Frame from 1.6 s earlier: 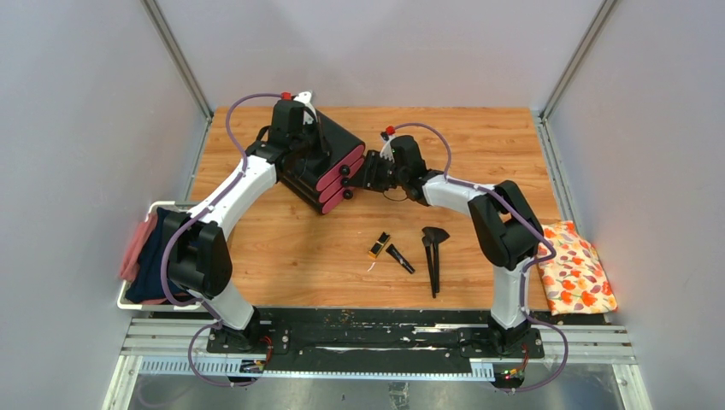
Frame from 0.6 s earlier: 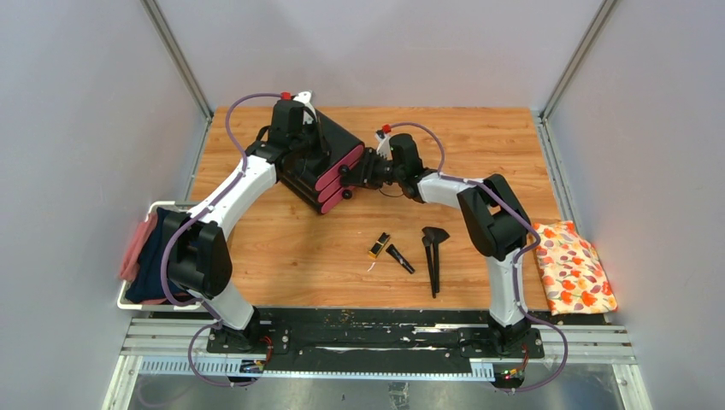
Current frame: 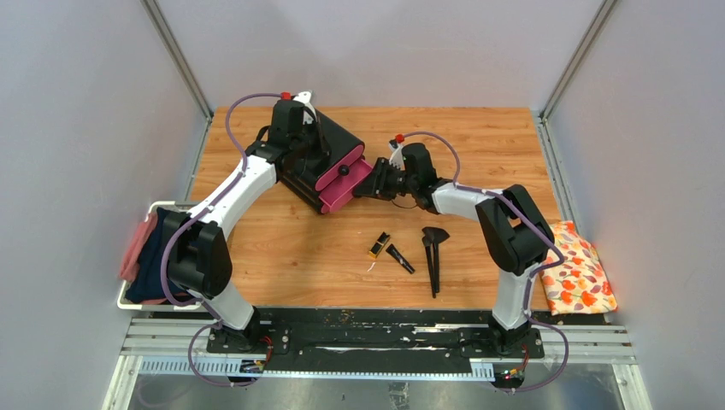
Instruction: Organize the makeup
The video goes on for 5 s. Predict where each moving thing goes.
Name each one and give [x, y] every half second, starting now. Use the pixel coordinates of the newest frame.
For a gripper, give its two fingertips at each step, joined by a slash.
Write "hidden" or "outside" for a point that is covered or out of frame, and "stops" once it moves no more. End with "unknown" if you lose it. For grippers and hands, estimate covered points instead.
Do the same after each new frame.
short black makeup tube: [400, 258] [400, 258] [400, 258] [400, 258] [400, 258] [403, 255] [394, 235] [359, 190] [346, 185] stops
robot's right gripper: [355, 190]/[360, 192] [358, 194]/[364, 196] [362, 191]/[373, 192] [378, 203]/[391, 201] [395, 263]/[409, 258] [402, 259]/[405, 259] [392, 228]/[392, 228] [357, 194]/[357, 194] [343, 185]/[343, 185] [348, 193]/[348, 193] [346, 190]/[347, 190]

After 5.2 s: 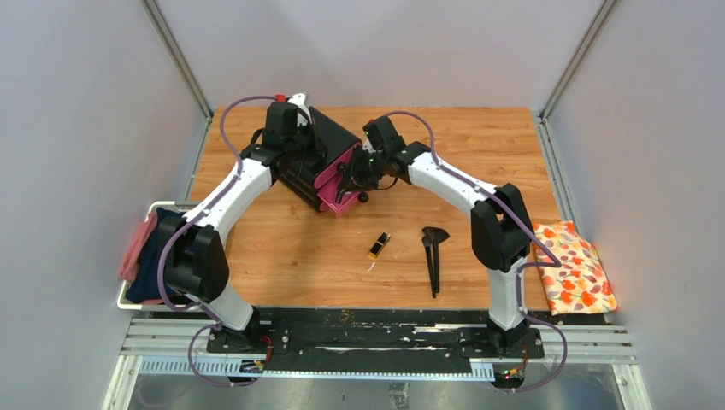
black and gold lipstick: [379, 245] [379, 245] [379, 245] [379, 245] [378, 242] [376, 238] [376, 230] [378, 224] stops
robot's right gripper: [339, 187]/[344, 189] [342, 187]/[349, 189] [373, 206]/[381, 206] [381, 251]/[391, 249] [376, 250]/[385, 248] [382, 243]/[392, 240] [376, 229]/[385, 228] [391, 214]/[396, 214] [386, 215]/[387, 215] [358, 224]/[358, 224] [366, 235]/[366, 235]

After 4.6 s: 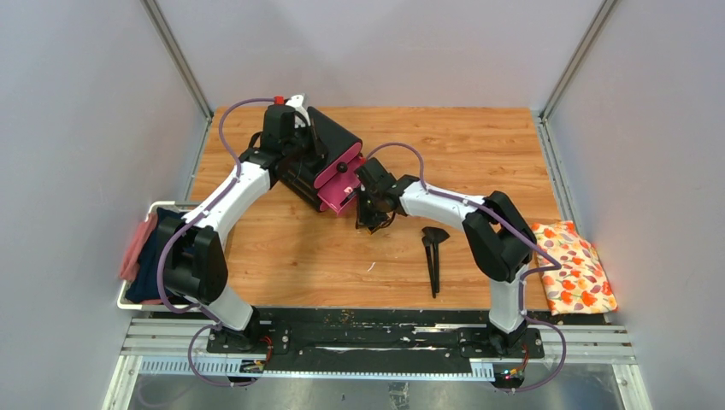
black and gold lipstick: [377, 223] [380, 220] [382, 216] [384, 213] [385, 213] [385, 213] [386, 215] [382, 195] [358, 181] [353, 180] [348, 185]
robot's right gripper: [357, 227]/[357, 227] [372, 235]/[372, 235] [397, 223]/[397, 223] [386, 209]/[406, 207] [381, 213]/[400, 209] [382, 221]/[393, 219] [383, 218]/[388, 218] [375, 185]/[380, 184] [354, 188]/[359, 188] [348, 187]/[353, 187] [342, 188]/[350, 189]

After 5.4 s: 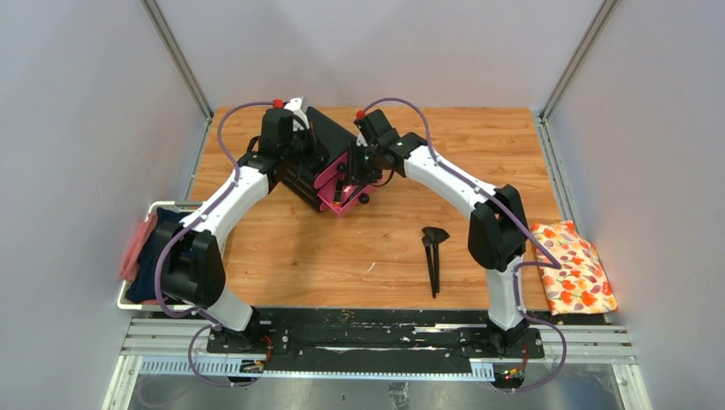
pink drawer with black knob: [344, 182] [344, 182] [342, 180] [329, 168] [320, 167] stops
pink drawer with black knob: hidden hidden hidden [328, 178] [322, 178] [322, 178] [322, 178] [322, 178] [327, 183] [337, 194] [341, 197]
robot's right gripper: [344, 183]/[351, 184] [375, 189]/[375, 189] [369, 194]/[369, 194] [350, 177]/[350, 177] [340, 182]/[341, 182] [335, 198]/[344, 200] [335, 194]/[342, 198] [332, 191]/[338, 195] [337, 195]/[341, 198] [351, 209]/[356, 212] [354, 212]/[360, 215]

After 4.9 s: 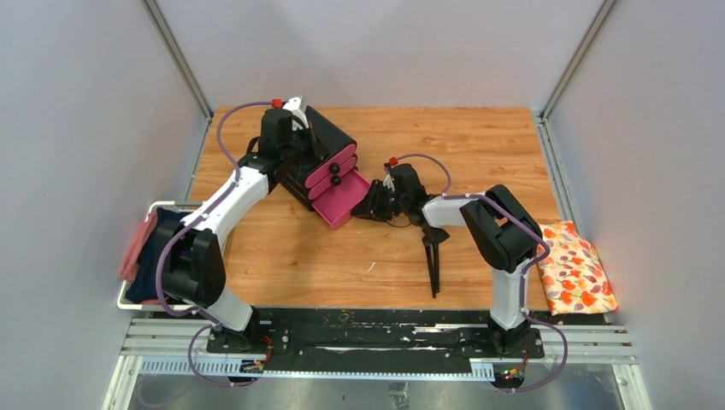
black fan makeup brush: [436, 257] [436, 257] [436, 257] [436, 257] [435, 257] [433, 257] [430, 256] [426, 254] [375, 222] [344, 220] [344, 219]
long slim black makeup brush: [431, 266] [431, 266] [431, 266] [429, 266] [428, 266] [427, 266] [422, 266] [416, 266] stops
robot's right gripper: [353, 212]/[359, 215] [362, 208]/[375, 210] [420, 236]/[430, 237] [442, 275]/[451, 275] [441, 270]/[448, 270] [436, 269]/[443, 269] [426, 270]/[433, 270] [429, 269]/[429, 269] [378, 227]/[378, 227] [350, 243]/[350, 243] [345, 227]/[346, 227]

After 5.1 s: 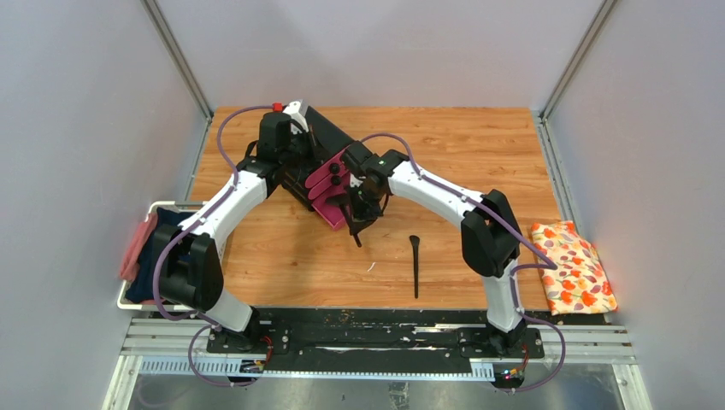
black drawer organizer: [314, 159] [314, 159] [310, 156] [305, 154] [299, 153] stops
pink drawer with black knob: [319, 167] [319, 167] [317, 165] [313, 162] [309, 160] stops
black fan makeup brush: [347, 217] [349, 203] [349, 192] [348, 186] [337, 184] [331, 179] stops
long slim black makeup brush: [416, 266] [416, 266] [416, 266] [416, 266] [416, 266] [416, 266] [416, 266] [416, 266] [415, 266] [406, 260] [364, 212]
robot's left gripper: [330, 154]/[330, 154] [330, 154]/[330, 154] [331, 171]/[331, 171] [330, 172]/[330, 172] [329, 174]/[329, 174] stops
robot's right gripper: [354, 232]/[354, 232] [359, 220]/[359, 220] [357, 208]/[357, 208] [349, 203]/[349, 203] [338, 201]/[338, 201] [329, 191]/[333, 192] [331, 192]/[343, 193] [384, 198]/[394, 199] [413, 251]/[423, 251] [412, 260]/[412, 260] [355, 197]/[355, 197]

